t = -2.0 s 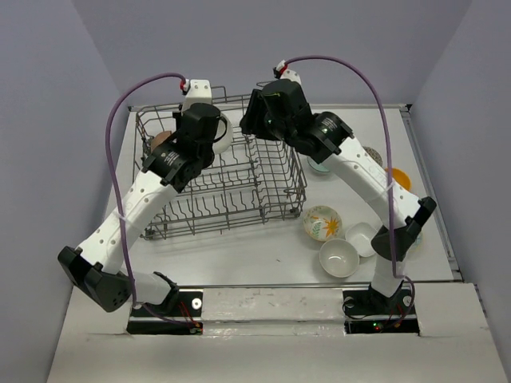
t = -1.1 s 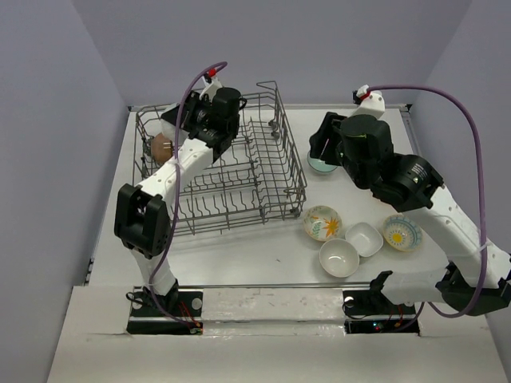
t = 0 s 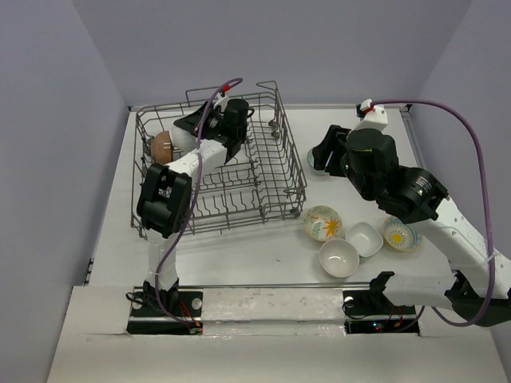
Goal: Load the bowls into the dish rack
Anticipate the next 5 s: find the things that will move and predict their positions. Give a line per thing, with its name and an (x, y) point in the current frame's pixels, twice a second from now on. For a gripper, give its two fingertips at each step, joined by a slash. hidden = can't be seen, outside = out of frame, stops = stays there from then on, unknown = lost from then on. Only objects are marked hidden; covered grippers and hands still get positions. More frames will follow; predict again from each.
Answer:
robot's right gripper: (315, 148)/(334, 150) (315, 149)/(334, 151) (316, 150)/(335, 153) (318, 151)/(337, 153) (317, 153)/(337, 155) (321, 154)/(341, 156) (324, 155)/(344, 158) (330, 157)/(349, 160) (333, 158)/(353, 162) (338, 159)/(357, 162) (338, 159)/(357, 162)

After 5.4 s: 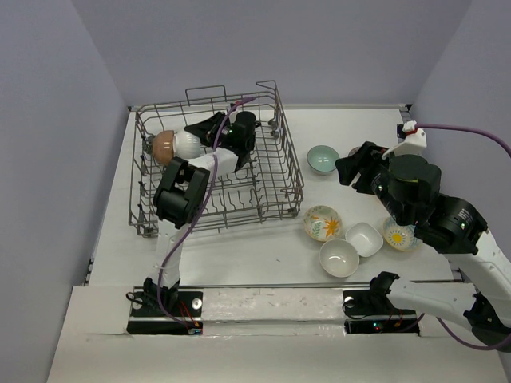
white round bowl: (187, 146) (189, 148) (191, 149) (192, 150) (190, 147) (185, 144) (182, 143) (182, 142) (181, 139) (192, 135) (212, 128)
grey wire dish rack: (216, 160) (216, 160) (215, 160) (215, 160) (213, 159) (207, 154) (202, 151) stops
brown bowl: (163, 148) (163, 148) (162, 148) (162, 148) (162, 146) (159, 141) (157, 137) stops
robot's left gripper: (185, 130)/(186, 132) (187, 131)/(188, 133) (188, 131)/(188, 133) (186, 135)/(187, 138) (184, 130)/(185, 134) (176, 126)/(177, 130) (176, 128)/(176, 130) (175, 129)/(176, 131) (175, 124)/(176, 126) (171, 118)/(173, 119) (203, 112)/(205, 113)
robot's right gripper: (338, 159)/(358, 163) (338, 159)/(358, 163) (340, 159)/(359, 163) (340, 159)/(359, 163) (340, 159)/(359, 163) (333, 162)/(353, 165) (326, 167)/(346, 170) (324, 168)/(344, 170) (318, 172)/(337, 174) (313, 172)/(332, 173) (293, 156)/(311, 156)

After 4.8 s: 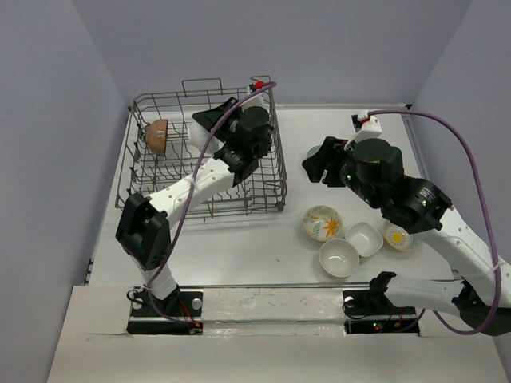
white round bowl: (204, 132) (216, 125) hidden hidden hidden hidden hidden (254, 120) (262, 125) (270, 131) (275, 141)
robot's left gripper: (194, 115)/(196, 116) (201, 108)/(203, 108) (193, 109)/(197, 109) (202, 112)/(206, 113) (209, 113)/(213, 114) (224, 112)/(228, 113) (226, 112)/(230, 112) (231, 108)/(235, 108) (237, 111)/(241, 112) (247, 118)/(257, 120) (253, 133)/(258, 134)
robot's right gripper: (304, 160)/(322, 161) (284, 149)/(302, 148) (271, 140)/(289, 139) (272, 131)/(290, 130) (264, 131)/(279, 130) (251, 134)/(265, 132) (256, 128)/(257, 128) (258, 125)/(259, 125) (262, 127)/(263, 127) (276, 128)/(277, 128) (285, 137)/(286, 137)

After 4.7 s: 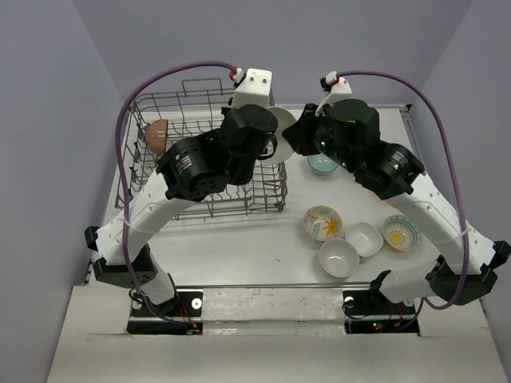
white round bowl: (272, 135) (277, 144) (279, 148) (275, 148) (260, 144) hidden (177, 111) (173, 106) (179, 115) (186, 126) (188, 131)
robot's left gripper: (251, 124)/(258, 126) (255, 138)/(259, 138) (258, 143)/(261, 143) (256, 148)/(258, 148) (234, 138)/(236, 138) (172, 105)/(173, 105) (168, 112)/(169, 113) (159, 101)/(160, 101) (169, 112)/(170, 112) (176, 117)/(177, 118) (180, 120)/(181, 120)
robot's right gripper: (281, 132)/(282, 132) (288, 140)/(289, 139) (293, 142)/(294, 141) (281, 133)/(295, 131) (288, 126)/(307, 125) (328, 135)/(348, 136) (330, 158)/(350, 158) (332, 166)/(351, 166) (331, 171)/(351, 170) (335, 172)/(354, 171) (335, 173)/(355, 172)

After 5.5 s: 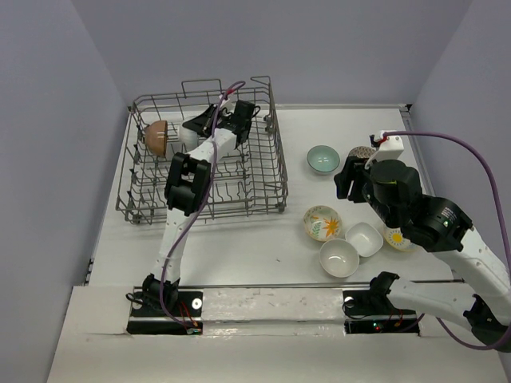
robot's left gripper: (185, 127)/(185, 127) (188, 132)/(188, 132) (185, 128)/(191, 136) (184, 126)/(191, 136) (196, 122)/(211, 132) (196, 112)/(220, 119) (196, 120)/(226, 124) (196, 149)/(225, 152) (198, 155)/(226, 158) (200, 155)/(228, 157) (202, 157)/(229, 160)
robot's right gripper: (336, 174)/(356, 173) (336, 175)/(356, 174) (336, 176)/(356, 174) (337, 177)/(356, 175) (336, 177)/(356, 176) (336, 176)/(356, 175) (327, 172)/(350, 173) (351, 158)/(369, 166) (353, 186)/(368, 194) (352, 219)/(367, 227) (348, 238)/(361, 245)

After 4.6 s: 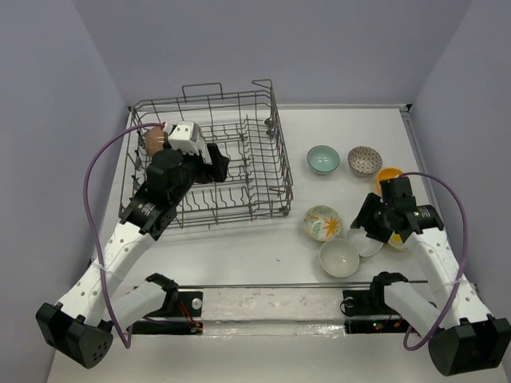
white round bowl: (339, 258) (339, 258) (339, 258) (335, 256) (331, 251) (330, 251) (328, 244) (332, 228) (332, 181) (312, 137) (282, 132)
bowl with orange flower pattern: (323, 223) (323, 223) (323, 223) (322, 221) (322, 215) (322, 215) (322, 207) stops
robot's left gripper: (201, 156)/(228, 158) (202, 157)/(229, 160) (205, 158)/(232, 161) (206, 159)/(232, 161) (206, 159)/(233, 161) (208, 160)/(234, 162) (209, 160)/(235, 163) (212, 162)/(237, 165) (216, 153)/(241, 155) (233, 138)/(260, 139) (232, 137)/(260, 136)
robot's right gripper: (351, 226)/(365, 234) (347, 240)/(360, 248) (343, 248)/(356, 254) (345, 251)/(352, 255) (345, 254)/(348, 256) (341, 253)/(346, 255) (342, 254)/(342, 254) (346, 239)/(346, 239) (349, 191)/(350, 191) (320, 134)/(320, 134) (301, 135)/(301, 136)

